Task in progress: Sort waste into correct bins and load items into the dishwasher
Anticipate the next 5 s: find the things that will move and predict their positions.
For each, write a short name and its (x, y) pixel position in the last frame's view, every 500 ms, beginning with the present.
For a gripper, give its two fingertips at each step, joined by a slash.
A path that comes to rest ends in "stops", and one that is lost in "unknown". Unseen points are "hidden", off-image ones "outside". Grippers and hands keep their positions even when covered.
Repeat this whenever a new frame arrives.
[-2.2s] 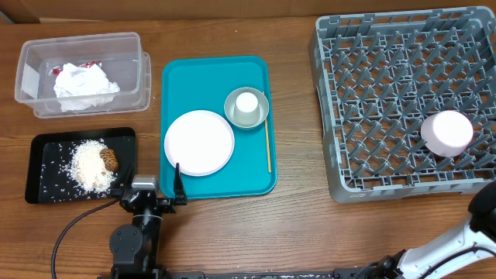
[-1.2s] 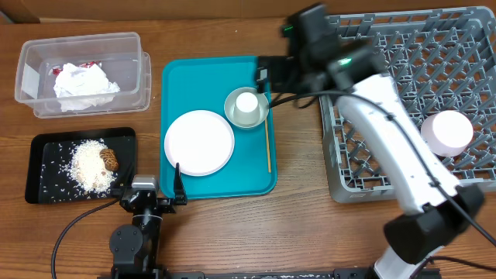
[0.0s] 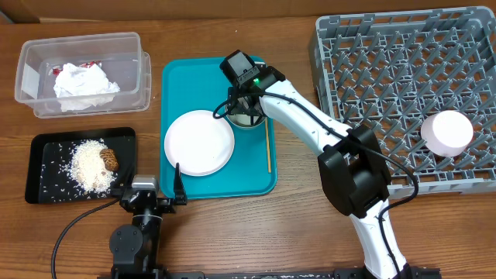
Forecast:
white cup: (246, 105) hidden (443, 43) (494, 94) (476, 105) stops
robot's right gripper: (239, 105)/(264, 107) (248, 86)/(272, 88) (448, 21)/(471, 39) outside outside outside (402, 52)/(407, 57) (259, 62)/(286, 67) (217, 101)/(238, 102) (222, 108)/(237, 110) (229, 109)/(233, 110)

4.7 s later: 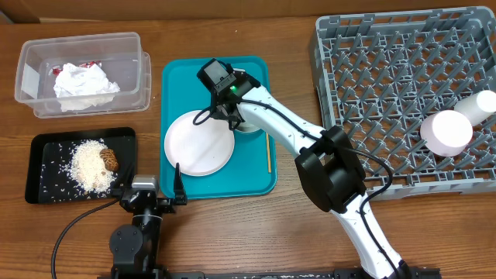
pale grey bowl: (247, 112) (247, 104) (317, 61) (374, 42) (398, 66) (419, 81) (420, 75) (405, 72) (405, 79) (414, 87) (417, 92)
robot's right gripper: (226, 111)/(236, 112) (229, 100)/(229, 100) (281, 45)/(281, 45) (407, 25)/(407, 25) (406, 54)/(406, 54) (428, 59)/(427, 61) (432, 59)/(432, 59) (400, 51)/(400, 51) (413, 54)/(412, 58) (431, 65)/(431, 74) (466, 79)/(469, 98)

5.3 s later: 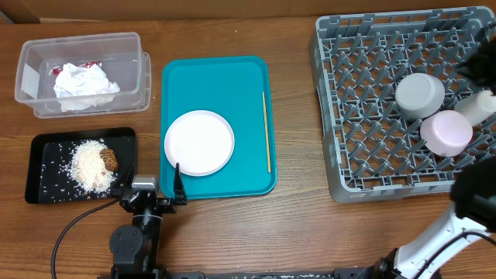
robot's right gripper: (453, 68)/(454, 69) (420, 91)/(420, 91) (447, 97)/(447, 97) (419, 83)/(419, 83) (437, 91)/(437, 91) (447, 79)/(447, 79) (294, 60)/(329, 67) (245, 118)/(269, 117) (250, 128)/(267, 127) (250, 125)/(268, 124) (253, 127)/(265, 126)

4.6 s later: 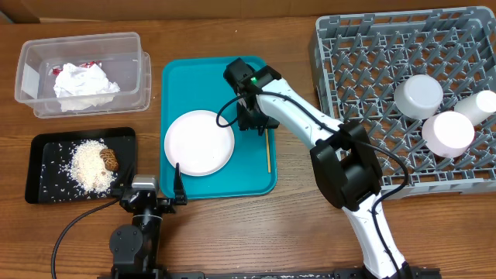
wooden chopstick: (267, 132) (257, 133) (295, 88) (340, 54) (355, 56) (343, 67) hidden hidden hidden hidden hidden
pale pink plate: (199, 143) (199, 143) (199, 143) (199, 143) (199, 143) (199, 143) (199, 143) (199, 143) (198, 143) (213, 126) (302, 43)
robot's right gripper: (250, 125)/(268, 125) (257, 127)/(262, 127) (266, 108)/(266, 108) (357, 44)/(357, 44) (348, 60)/(350, 60) (343, 67)/(351, 69) (325, 73)/(337, 77) (231, 100)/(258, 99) (229, 139)/(246, 139) (238, 138)/(239, 138) (369, 33)/(369, 33)

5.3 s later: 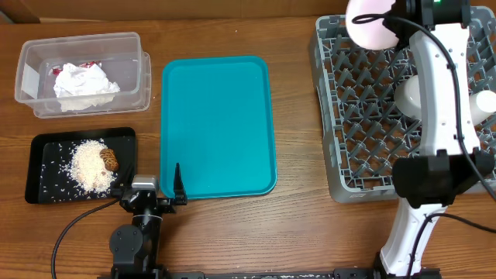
pale pink plate: (377, 13) (394, 24) (390, 33) (386, 39) (383, 43) stops
robot's right gripper: (421, 31)/(421, 31) (430, 43)/(430, 44) (422, 46)/(422, 46) (407, 42)/(414, 45) (378, 48)/(415, 63) (403, 46)/(449, 76) (396, 113)/(442, 142) (381, 169)/(418, 200) (379, 166)/(418, 194) (359, 158)/(398, 161) (344, 154)/(377, 149)

